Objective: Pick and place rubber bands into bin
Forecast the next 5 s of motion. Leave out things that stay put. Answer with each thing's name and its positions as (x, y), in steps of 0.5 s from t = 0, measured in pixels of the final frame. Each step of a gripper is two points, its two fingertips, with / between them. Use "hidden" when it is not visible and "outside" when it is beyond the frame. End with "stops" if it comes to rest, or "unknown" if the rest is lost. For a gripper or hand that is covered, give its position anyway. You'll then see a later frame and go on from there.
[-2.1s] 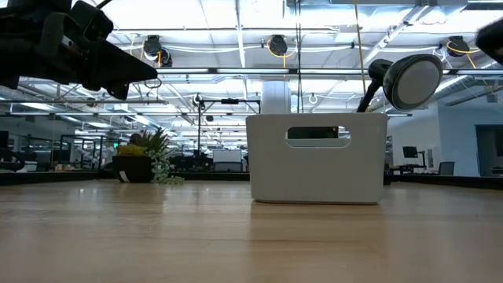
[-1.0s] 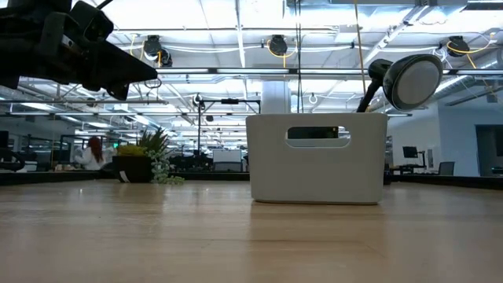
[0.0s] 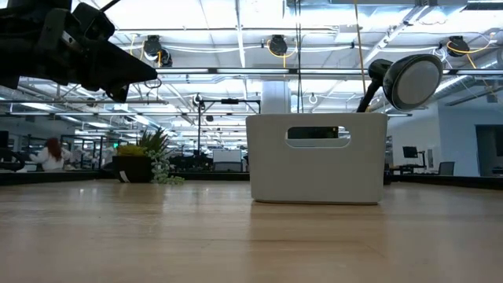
green rubber band: hidden hidden hidden hidden hidden hidden hidden (390, 97) (340, 101) hidden hidden
robot's left gripper: (156, 72)/(154, 69) (156, 72)/(154, 70) (156, 73)/(154, 71) (156, 73)/(154, 71) (156, 73)/(154, 71) (157, 73)/(155, 71) (157, 76)/(155, 74) (157, 77)/(155, 75) (156, 82)/(154, 80) stops
robot's right gripper: outside outside outside outside outside outside outside (409, 80)/(409, 80) (321, 88)/(321, 88) (310, 113)/(310, 112) (312, 107)/(300, 106)

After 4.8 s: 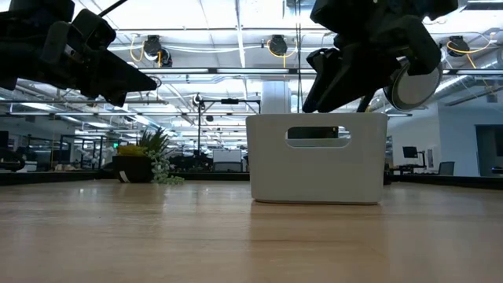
robot's left gripper: (156, 83)/(154, 81) (156, 83)/(154, 81) (155, 84)/(154, 82) (155, 87)/(153, 85) (154, 89)/(153, 87) stops
robot's right gripper: (310, 106)/(301, 106) (315, 94)/(303, 95) outside (496, 21)/(495, 21) outside outside (322, 181)/outside outside outside (401, 61)/(401, 61) (319, 142)/(319, 142)

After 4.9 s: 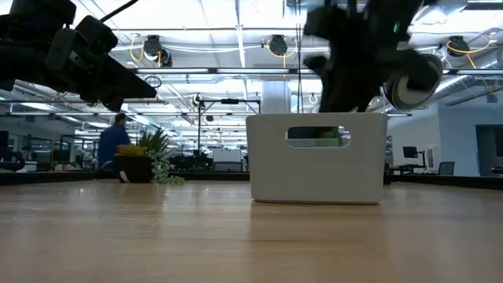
robot's left gripper: (156, 91)/(154, 89) (156, 91)/(154, 89) (156, 86)/(155, 85) (137, 60)/(137, 60) (135, 71)/(135, 71) (138, 79)/(138, 79) (137, 88)/(137, 87) stops
robot's right gripper: (313, 118)/(312, 118) (312, 145)/(305, 143) (304, 44)/(296, 51) (369, 23)/(369, 23) (385, 40)/(385, 40) (393, 45)/(393, 45) stops

